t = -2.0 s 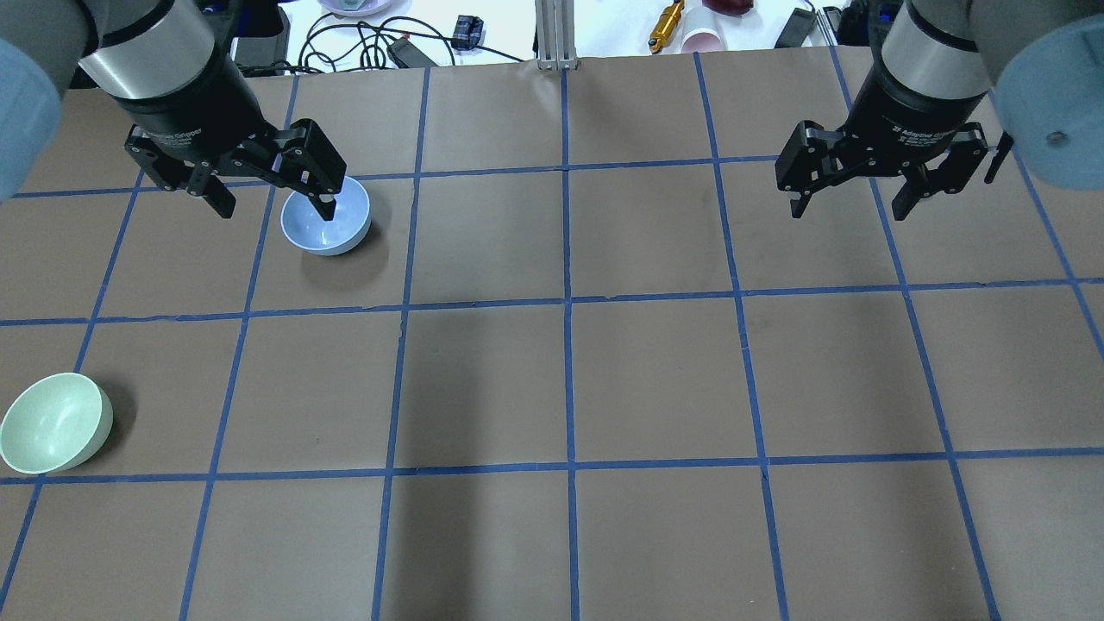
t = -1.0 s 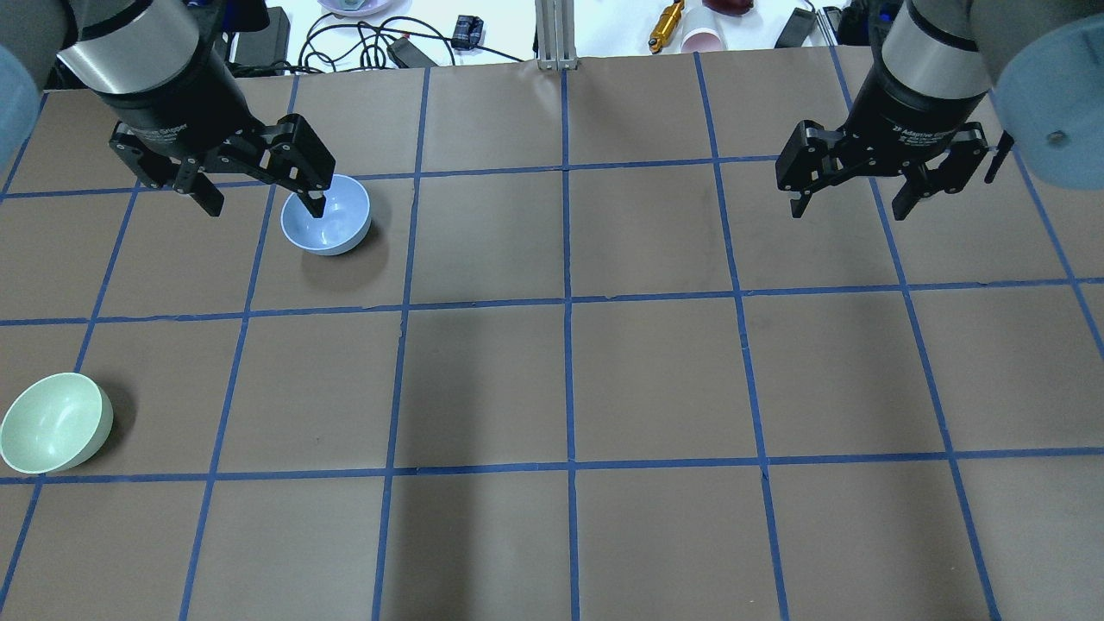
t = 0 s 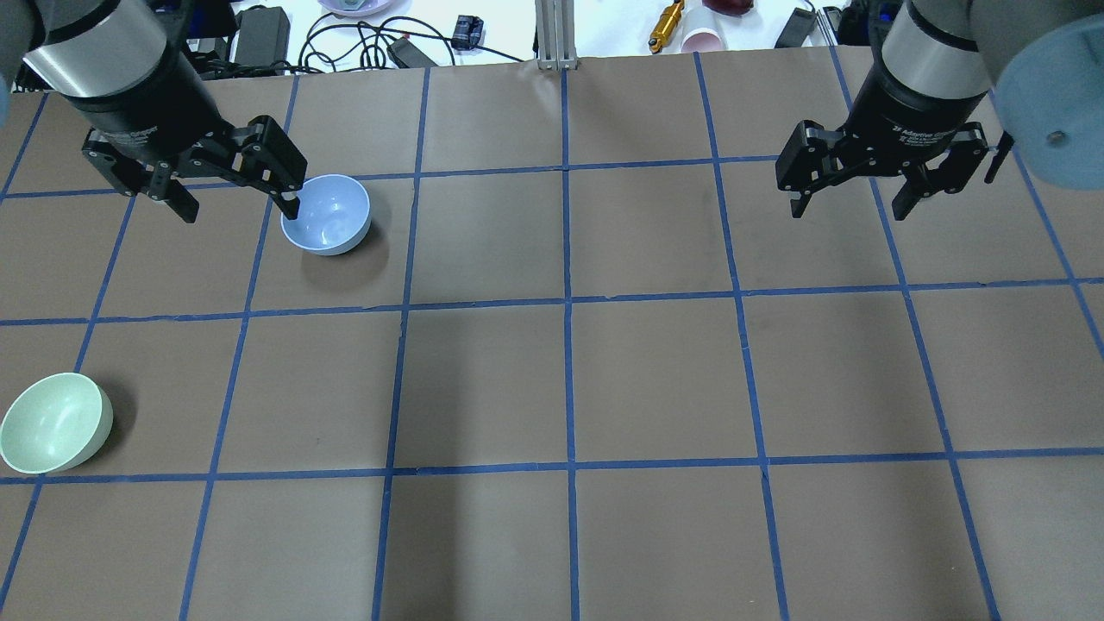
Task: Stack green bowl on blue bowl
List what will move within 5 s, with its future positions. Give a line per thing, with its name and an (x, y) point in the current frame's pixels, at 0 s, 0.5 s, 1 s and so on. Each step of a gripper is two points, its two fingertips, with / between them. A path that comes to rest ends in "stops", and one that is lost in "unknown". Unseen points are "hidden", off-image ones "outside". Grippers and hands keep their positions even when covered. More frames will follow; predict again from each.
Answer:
left gripper: (292, 217)/(190, 221) (189, 246)/(95, 257) (112, 289)/(32, 302) (70, 322)/(11, 337) (31, 373)/(0, 391) (32, 398)/(0, 421) (40, 411)/(0, 438) (52, 421)/(0, 449) (59, 426)/(1, 456) (67, 431)/(14, 457) (61, 433)/(44, 445)

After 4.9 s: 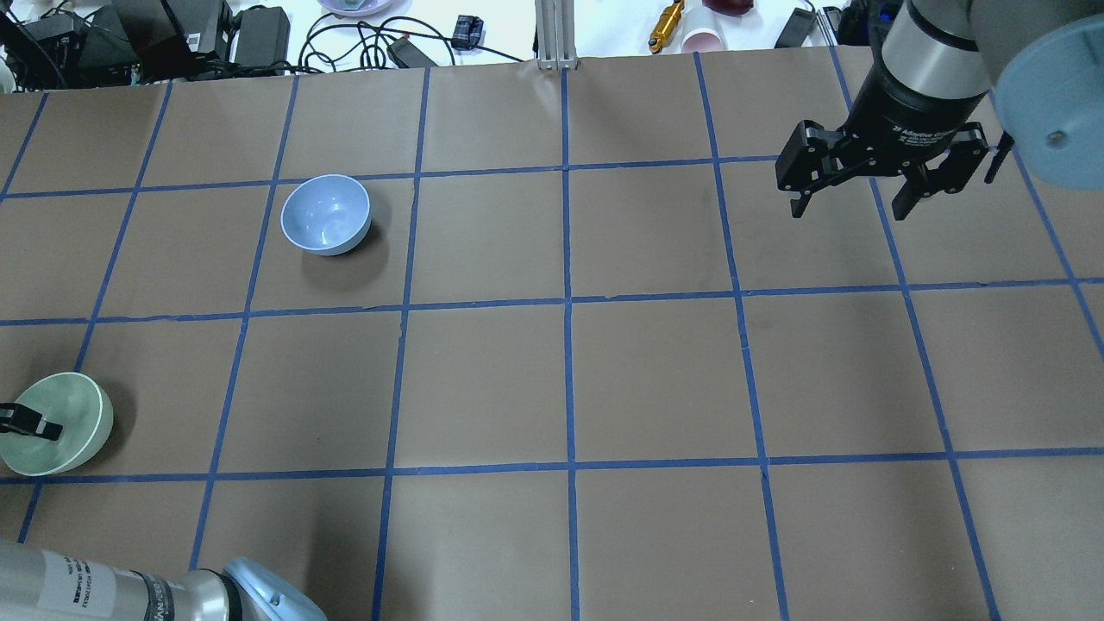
green bowl: (55, 424) (57, 424) (57, 424) (58, 424) (40, 406) (27, 377) (91, 308) (156, 239) (208, 192) (240, 183) (271, 175)
left gripper: (60, 433)/(43, 445) (62, 433)/(48, 443) (61, 433)/(48, 443) (52, 430)/(41, 441) (31, 413)/(21, 424) (16, 386)/(6, 396) (81, 321)/(70, 331) (147, 257)/(135, 266) (200, 213)/(188, 221) (232, 205)/(220, 213) (264, 198)/(252, 205)

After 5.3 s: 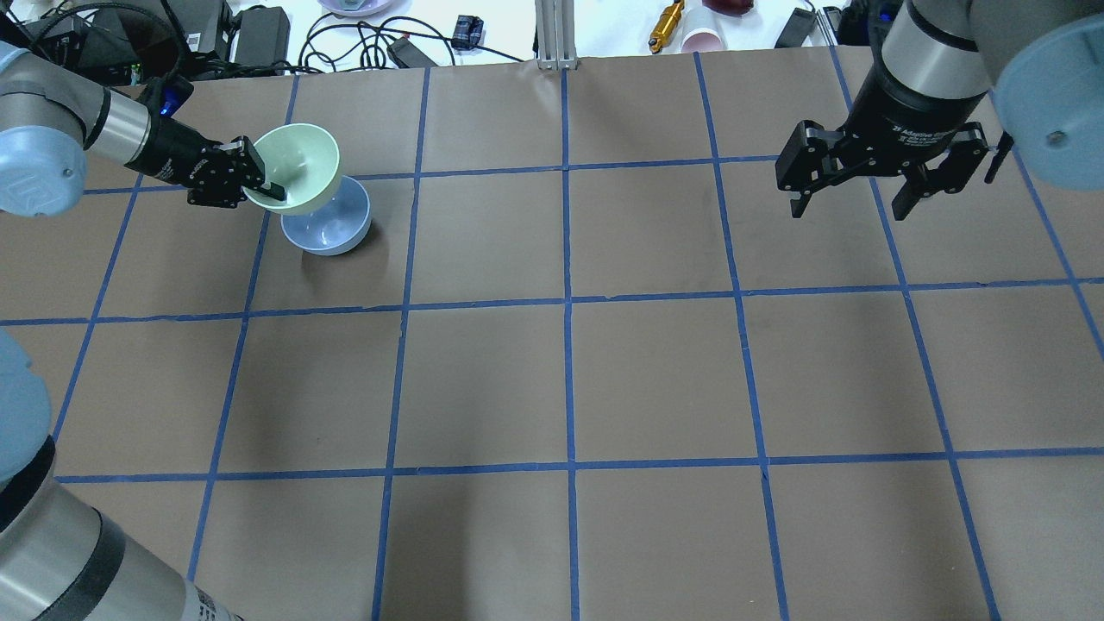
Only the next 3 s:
green bowl: (292, 169) (292, 172) (314, 201) (321, 209) stops
left gripper: (285, 193)/(273, 200) (285, 194)/(273, 201) (289, 186)/(266, 206) (291, 166)/(246, 194) (298, 162)/(232, 186) (306, 164)/(222, 180) (314, 166)/(212, 174)

